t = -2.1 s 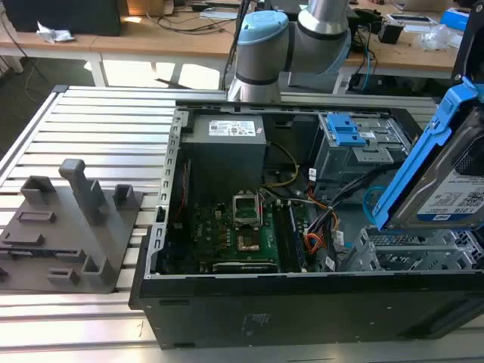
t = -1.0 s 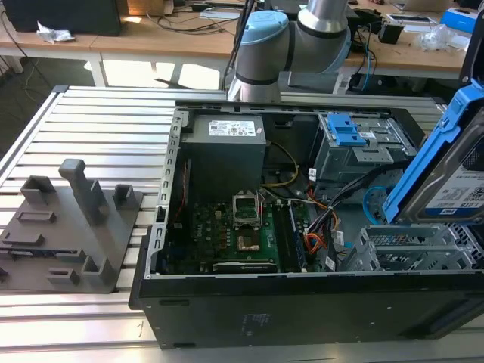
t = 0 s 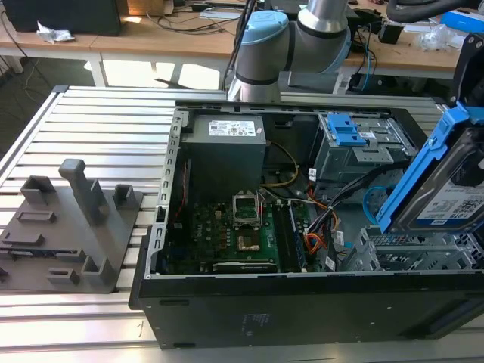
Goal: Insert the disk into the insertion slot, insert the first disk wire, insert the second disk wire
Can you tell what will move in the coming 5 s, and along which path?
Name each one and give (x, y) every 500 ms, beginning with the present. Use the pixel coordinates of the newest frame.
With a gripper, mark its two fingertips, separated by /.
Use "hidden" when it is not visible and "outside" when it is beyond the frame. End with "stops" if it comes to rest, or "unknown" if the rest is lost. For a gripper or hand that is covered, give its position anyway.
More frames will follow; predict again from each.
hard disk in blue caddy: (464, 177) (462, 181) (459, 184) (456, 188) (454, 190) (452, 191) (449, 194) (446, 196) (443, 199) (440, 202) (438, 204)
gripper: (446, 157)/(461, 177) (441, 165)/(456, 185) (438, 171)/(452, 190) (437, 171)/(450, 190) (435, 173)/(448, 192) (433, 174)/(445, 192) (430, 177)/(442, 196) (427, 181)/(439, 199) (425, 184)/(436, 202) (423, 186)/(434, 205) (421, 188)/(432, 207)

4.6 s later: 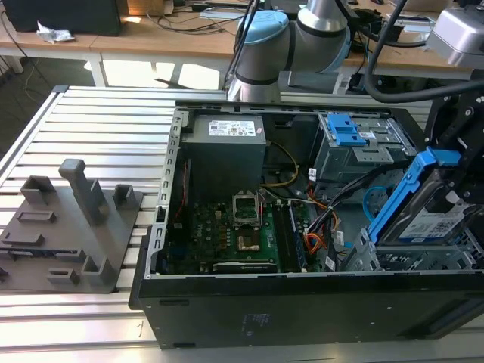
hard disk in blue caddy: (439, 203) (438, 204) (436, 206) (434, 208) (432, 210) (430, 212) (428, 213) (426, 217) (423, 221) (405, 242) (392, 257)
gripper: (422, 187)/(434, 205) (421, 189)/(432, 207) (420, 190)/(431, 208) (418, 193)/(429, 211) (416, 195)/(427, 213) (415, 197)/(425, 215) (413, 199)/(423, 217) (413, 200)/(423, 218) (413, 200)/(423, 218) (411, 195)/(426, 222) (411, 195)/(426, 222)

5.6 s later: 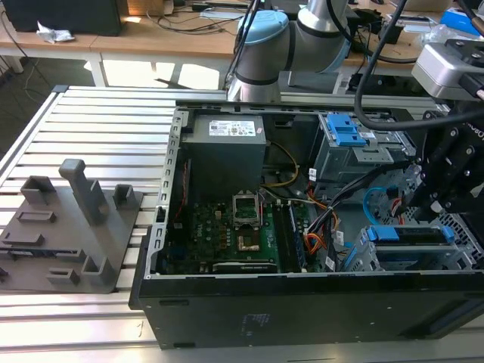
gripper: (413, 200)/(423, 218) (417, 209)/(417, 209) (417, 209)/(417, 209) (421, 209)/(422, 209) (417, 216)/(417, 216) (413, 221)/(413, 221) (413, 222)/(413, 222) (412, 222)/(413, 222) (413, 222)/(413, 222) (418, 221)/(418, 222) (428, 220)/(428, 221)

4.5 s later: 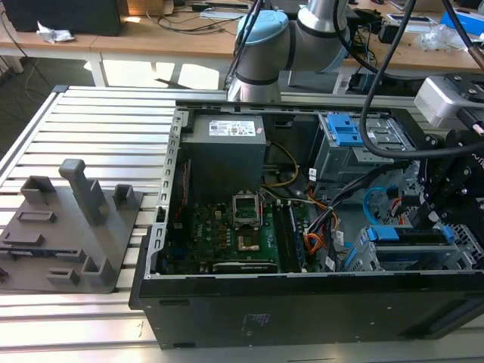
gripper: (418, 221)/(418, 222) (428, 220)/(428, 221) (433, 218)/(434, 218) (435, 216)/(435, 217) (432, 212)/(438, 221) (427, 203)/(437, 220) (419, 190)/(429, 206) (409, 189)/(418, 205) (405, 192)/(413, 207) (405, 192)/(413, 207) (407, 197)/(411, 203)

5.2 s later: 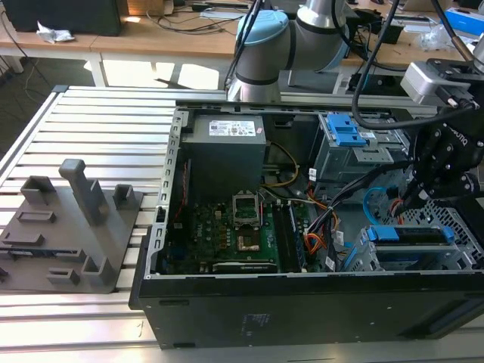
multicolored power wire with black connector: (401, 207) (401, 207) (401, 207) (403, 208) (404, 209) (405, 209) (407, 212) (409, 214) stops
gripper: (408, 198)/(410, 202) (408, 198)/(410, 202) (408, 198)/(411, 202) (408, 198)/(411, 202) (414, 198)/(417, 202) (416, 200)/(419, 205) (419, 206)/(422, 211) (421, 210)/(424, 215) (422, 213)/(425, 218) (422, 216)/(425, 221) (422, 217)/(424, 222)

